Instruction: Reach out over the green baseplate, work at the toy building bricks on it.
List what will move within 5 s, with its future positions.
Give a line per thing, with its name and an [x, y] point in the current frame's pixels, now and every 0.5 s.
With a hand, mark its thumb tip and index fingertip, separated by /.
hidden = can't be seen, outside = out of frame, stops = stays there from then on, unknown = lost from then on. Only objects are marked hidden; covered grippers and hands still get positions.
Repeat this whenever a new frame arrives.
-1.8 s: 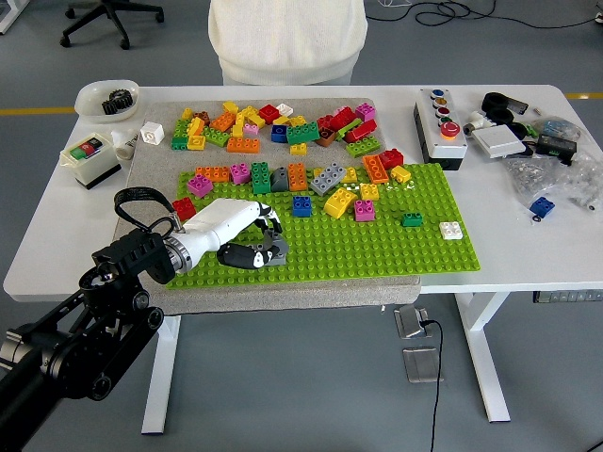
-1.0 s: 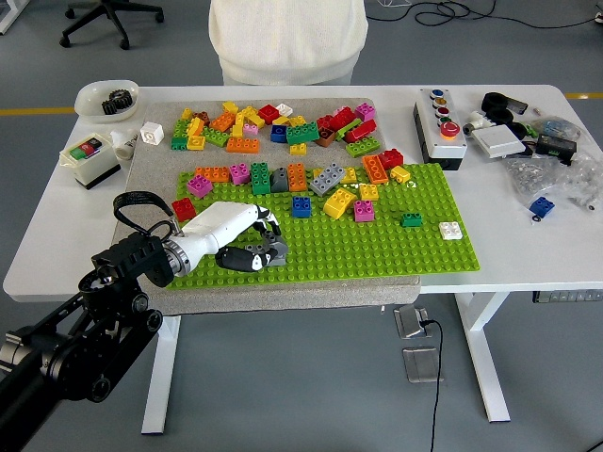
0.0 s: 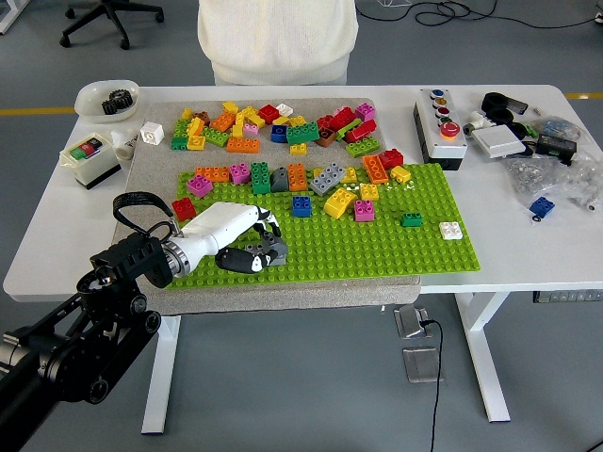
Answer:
dark gray sloped brick: [274, 244] [278, 241] [284, 240] [289, 241] [289, 241] [291, 240] [289, 240] [283, 242] [276, 244] stops
white and black robot hand: [277, 252]/[279, 235] [280, 250]/[283, 233] [285, 250]/[289, 232] [289, 251]/[294, 233] [288, 251]/[294, 232] [289, 250]/[296, 232] [287, 251]/[294, 232] [282, 253]/[288, 234] [276, 256]/[282, 237] stops

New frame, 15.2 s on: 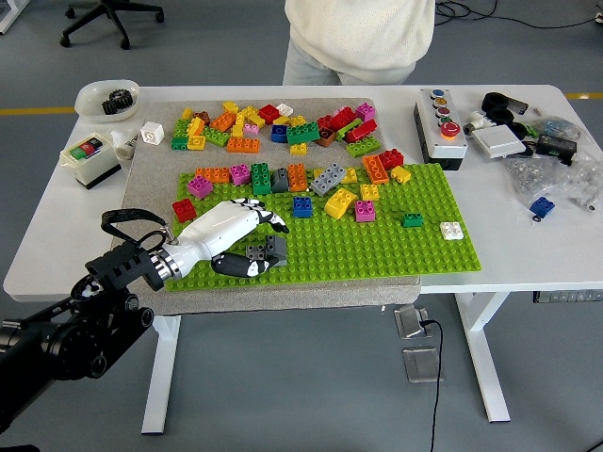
white and black robot hand: [278, 259]/[288, 233] [277, 261]/[291, 228] [281, 263]/[296, 224] [282, 250]/[288, 199] [273, 244]/[263, 203] [274, 246]/[259, 217] [282, 260]/[267, 230] [285, 269]/[271, 239] [285, 271]/[271, 241] stops

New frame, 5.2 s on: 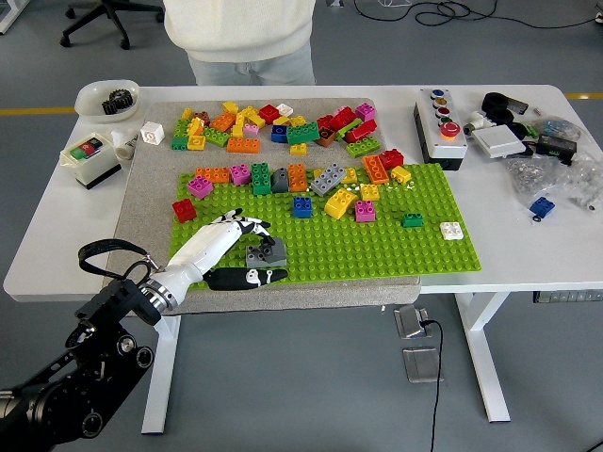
white and black robot hand: [287, 273]/[274, 244] [287, 270]/[273, 241] [287, 265]/[272, 236] [280, 261]/[266, 232] [260, 268]/[252, 227] [239, 272]/[250, 207] [245, 266]/[258, 197] [253, 260]/[265, 192] [262, 257]/[270, 187] [267, 255]/[271, 186] [267, 255]/[271, 187]

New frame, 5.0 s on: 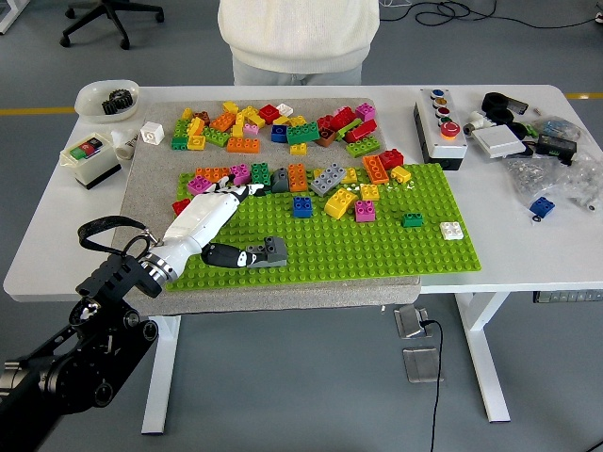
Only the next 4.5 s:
white and black robot hand: [267, 255]/[271, 187] [267, 255]/[272, 188] [262, 255]/[269, 189] [256, 262]/[269, 196] [263, 263]/[276, 197] [271, 261]/[280, 195] [277, 257]/[281, 192] stops

